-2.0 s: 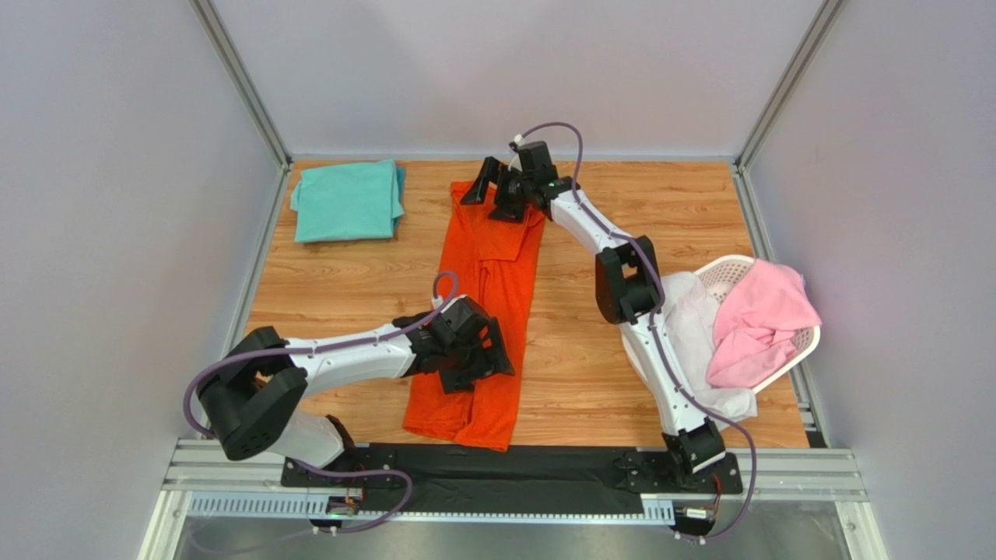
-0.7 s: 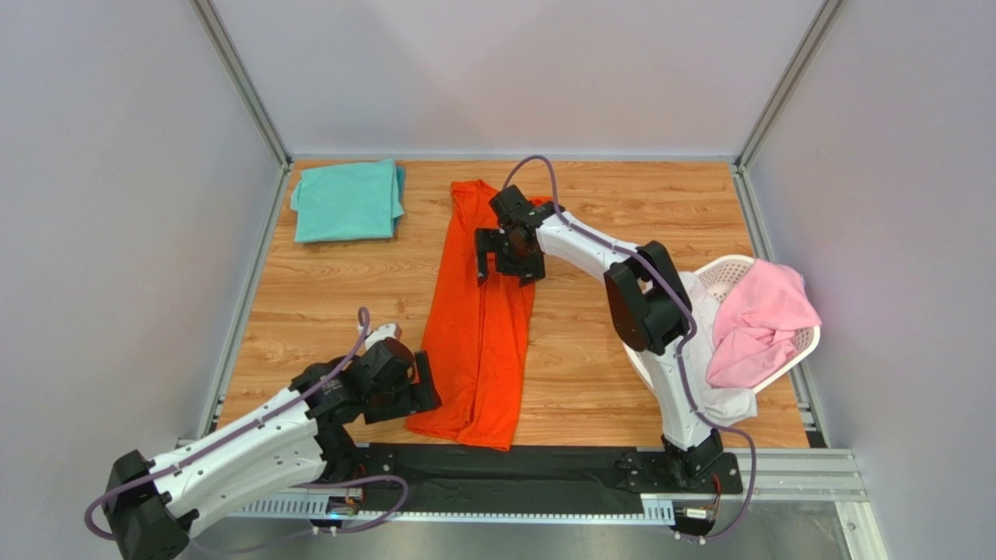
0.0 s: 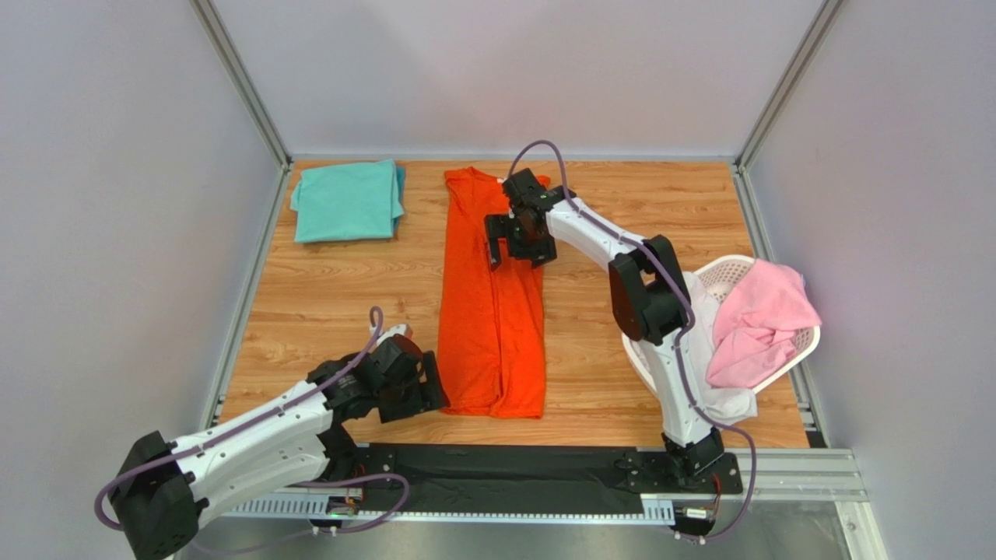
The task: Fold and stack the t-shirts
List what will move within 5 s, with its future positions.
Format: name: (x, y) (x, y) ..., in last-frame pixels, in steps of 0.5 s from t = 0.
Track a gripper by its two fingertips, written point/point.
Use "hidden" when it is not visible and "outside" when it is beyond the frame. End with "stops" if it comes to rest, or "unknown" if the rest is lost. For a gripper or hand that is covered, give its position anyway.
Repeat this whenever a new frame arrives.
orange t-shirt: (493, 296) (493, 296) (492, 296) (491, 298) (490, 300) (489, 292) (490, 267) (490, 259) stops
robot's left gripper: (414, 412)/(449, 402) (444, 409)/(444, 409) (444, 413)/(444, 413) (443, 415)/(443, 415) (441, 423)/(441, 423) (444, 387)/(444, 387) (449, 311)/(449, 311) (453, 261)/(453, 261) (451, 261)/(451, 261) (434, 268)/(465, 255) (418, 289)/(454, 274)
robot's right gripper: (494, 268)/(532, 265) (517, 303)/(559, 299) (524, 411)/(556, 394) (530, 425)/(548, 415) (538, 432)/(539, 432) (532, 386)/(532, 386) (538, 304)/(538, 304) (538, 261)/(538, 261) (533, 256)/(533, 255) (526, 255)/(544, 254) (516, 277)/(553, 274)

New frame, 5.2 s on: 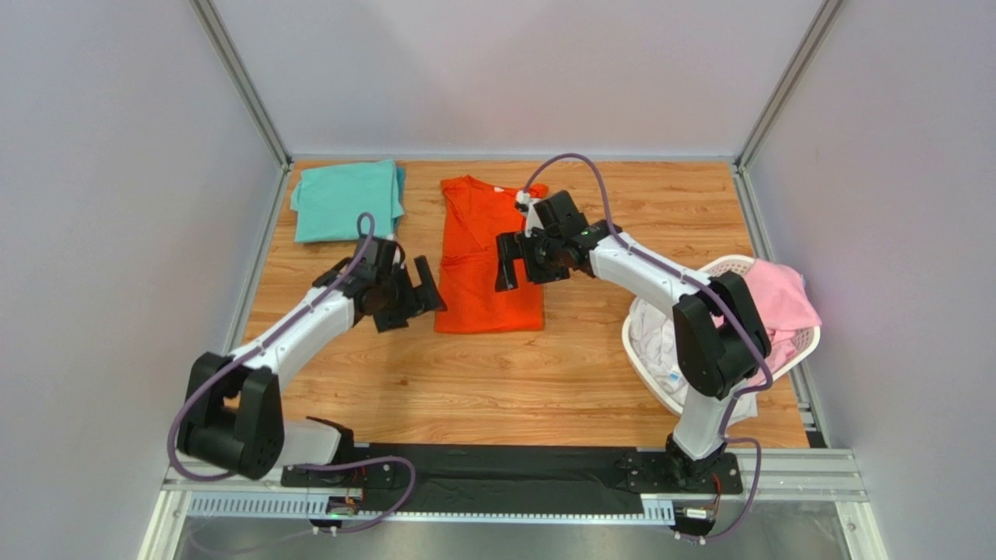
orange t-shirt: (490, 257) (490, 257) (490, 257) (490, 257) (490, 257) (490, 258) (489, 271) (483, 316) (474, 346) (470, 341) (470, 336)
robot's left gripper: (409, 322)/(445, 306) (390, 358)/(427, 341) (395, 355)/(431, 337) (420, 326)/(445, 314) (437, 327)/(444, 324) (442, 327)/(442, 327) (436, 345)/(436, 345) (419, 387)/(419, 387) (395, 378)/(395, 378) (396, 346)/(396, 346) (407, 303)/(407, 303)
robot's right gripper: (497, 287)/(533, 281) (429, 274)/(461, 266) (438, 256)/(471, 250) (514, 296)/(553, 295) (526, 314)/(564, 314) (530, 326)/(543, 327) (533, 351)/(533, 351) (528, 409)/(528, 409) (519, 422)/(519, 422) (524, 382)/(524, 382) (531, 334)/(531, 334)

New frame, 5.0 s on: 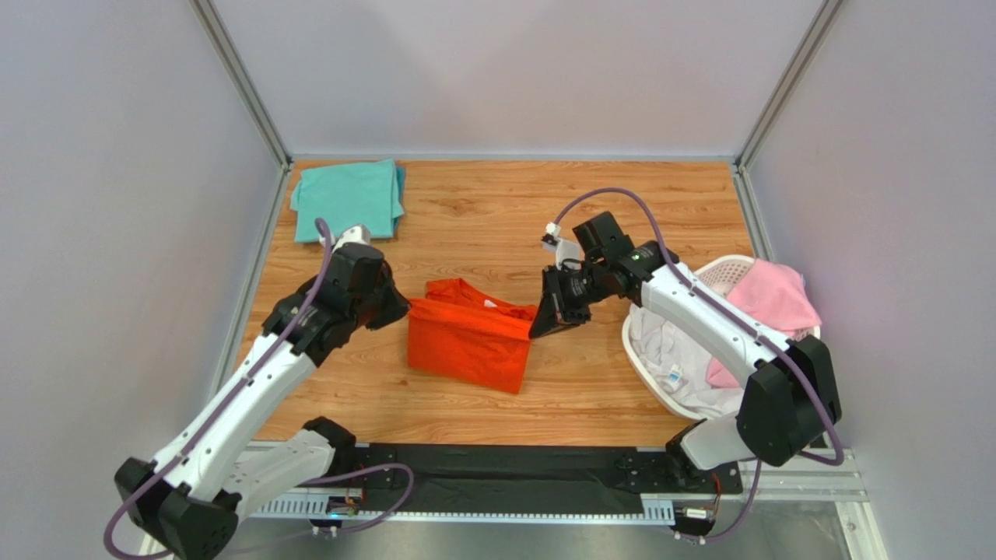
robot's left gripper: (407, 303)/(407, 303) (421, 280)/(421, 280) (428, 275)/(435, 272) (417, 274)/(454, 258) (444, 278)/(478, 263) (448, 288)/(481, 273) (424, 261)/(460, 248) (391, 315)/(429, 301) (396, 323)/(434, 309) (419, 326)/(449, 315) (450, 316)/(454, 315)
robot's right gripper: (531, 334)/(531, 334) (531, 314)/(531, 314) (534, 299)/(538, 301) (506, 292)/(540, 298) (488, 298)/(521, 302) (496, 295)/(528, 301) (509, 255)/(545, 254) (551, 291)/(590, 294) (560, 305)/(598, 308) (563, 309)/(601, 311) (569, 308)/(610, 308)

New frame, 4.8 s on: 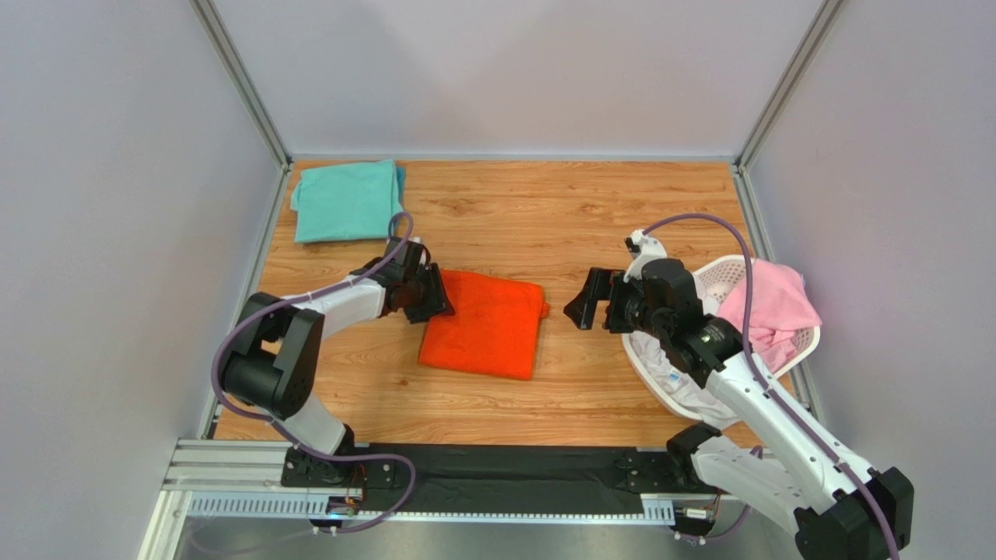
orange t-shirt: (482, 324) (473, 311) (442, 277) (405, 228) (390, 201) (374, 186) (361, 190) (346, 198) stops
robot's left gripper: (439, 317)/(454, 311) (445, 311)/(445, 311) (413, 244)/(413, 244) (378, 197)/(378, 197) (372, 164)/(372, 164) (347, 156)/(347, 156) (332, 170)/(332, 170) (310, 188)/(311, 188) (279, 197)/(316, 182) (335, 209)/(378, 192) (378, 316)/(422, 307)
robot's right gripper: (566, 308)/(606, 308) (575, 306)/(617, 305) (583, 304)/(627, 302) (587, 305)/(632, 304) (587, 307)/(632, 305) (587, 304)/(632, 303) (583, 302)/(628, 301) (579, 302)/(624, 301) (575, 296)/(620, 295) (576, 292)/(620, 292) (579, 312)/(623, 312)

